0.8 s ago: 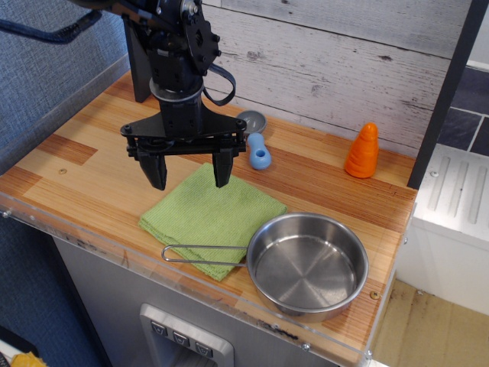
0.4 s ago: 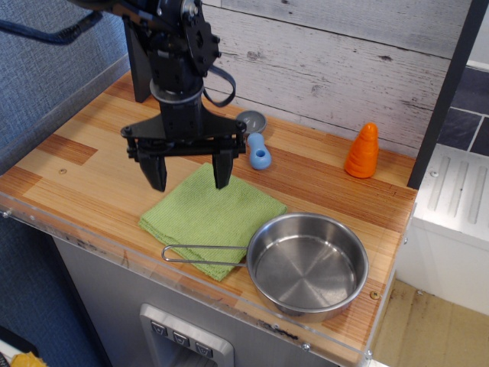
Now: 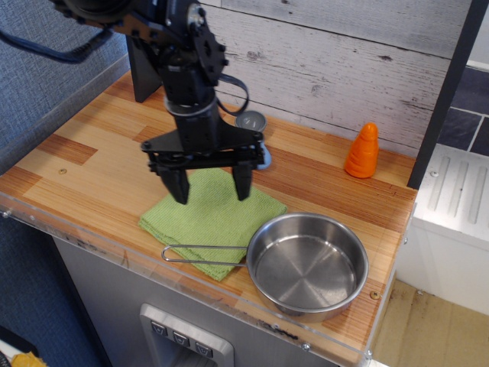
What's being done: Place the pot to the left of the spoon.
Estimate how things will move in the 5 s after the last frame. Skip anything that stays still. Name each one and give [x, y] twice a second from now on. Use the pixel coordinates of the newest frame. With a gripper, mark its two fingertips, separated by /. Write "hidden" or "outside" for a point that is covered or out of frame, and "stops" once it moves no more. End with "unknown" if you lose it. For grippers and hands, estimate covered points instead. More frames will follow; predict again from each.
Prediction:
steel pot with wire handle: [304, 266] [304, 267] [303, 270] [301, 267] [297, 242] [293, 218] [289, 193] [222, 143] [169, 123] [161, 127] [169, 127]
black robot gripper: [183, 203]/[243, 200] [213, 217]/[272, 219] [234, 232]/[285, 245] [249, 242]/[293, 263] [243, 227]/[277, 242] [237, 213]/[260, 221] [231, 198]/[244, 200] [170, 154]/[183, 154] [124, 138]/[137, 136] [118, 144]/[139, 141] [125, 149]/[157, 145]

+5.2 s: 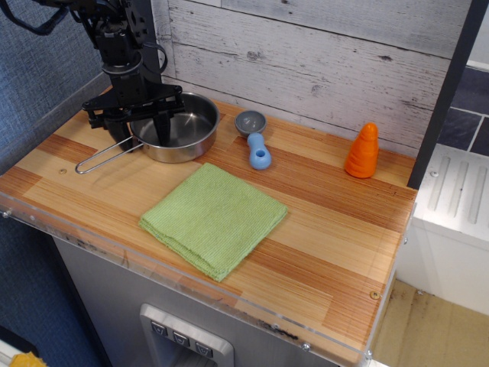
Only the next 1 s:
black robot gripper: [128, 151]/[164, 146] [109, 143]/[160, 135] [99, 119]/[154, 111]

